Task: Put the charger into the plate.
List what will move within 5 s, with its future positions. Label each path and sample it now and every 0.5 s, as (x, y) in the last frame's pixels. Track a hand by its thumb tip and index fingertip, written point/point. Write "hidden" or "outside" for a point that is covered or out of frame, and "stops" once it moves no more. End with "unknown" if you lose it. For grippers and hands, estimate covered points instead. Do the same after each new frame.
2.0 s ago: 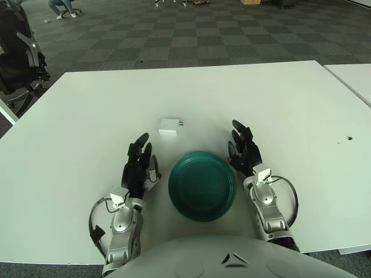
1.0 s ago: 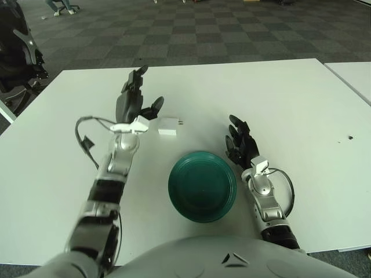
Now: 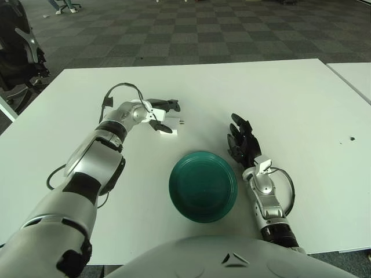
white charger: (169, 127) (169, 127) (170, 127) (170, 126) (171, 124) (170, 124) (168, 119) (167, 95) (174, 94) (192, 129) (202, 160)
left robot hand: (172, 132)/(179, 109) (174, 137)/(181, 116) (175, 137)/(181, 117) (176, 138)/(180, 116) (177, 135)/(180, 114) (172, 135)/(179, 115) (167, 130)/(176, 110) (163, 107)/(175, 84) (167, 105)/(184, 82) (183, 137)/(205, 118) (192, 166)/(218, 153)
right robot hand: (228, 134)/(232, 114) (229, 136)/(233, 115) (230, 137)/(234, 116) (230, 137)/(234, 116) (234, 137)/(238, 117) (237, 136)/(241, 117) stops

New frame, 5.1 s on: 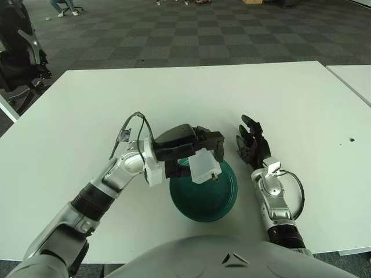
white charger: (204, 166) (207, 177) (209, 174) (209, 171) (207, 168) (203, 170) (199, 171) stops
left robot hand: (193, 172)/(220, 160) (197, 181)/(223, 173) (199, 180)/(223, 167) (201, 179)/(227, 157) (203, 180)/(233, 146) (195, 168)/(224, 123) (186, 152)/(210, 97) (178, 122)/(169, 76) (147, 123)/(137, 98) (150, 141)/(139, 118) (153, 155)/(142, 132)

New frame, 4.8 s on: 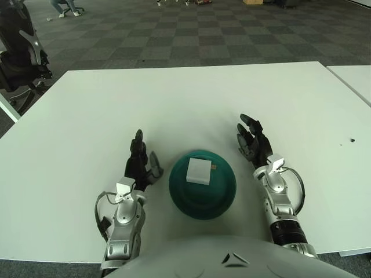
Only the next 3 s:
left robot hand: (152, 152)/(140, 130) (154, 160)/(145, 134) (156, 166)/(149, 138) (153, 169)/(146, 141) (155, 169)/(149, 141) (158, 167)/(151, 140) (160, 166)/(152, 138)
right robot hand: (238, 134)/(241, 114) (238, 138)/(241, 115) (243, 136)/(245, 115) (244, 138)/(245, 116) (242, 146)/(245, 121) (243, 148)/(246, 123) (243, 150)/(247, 126)

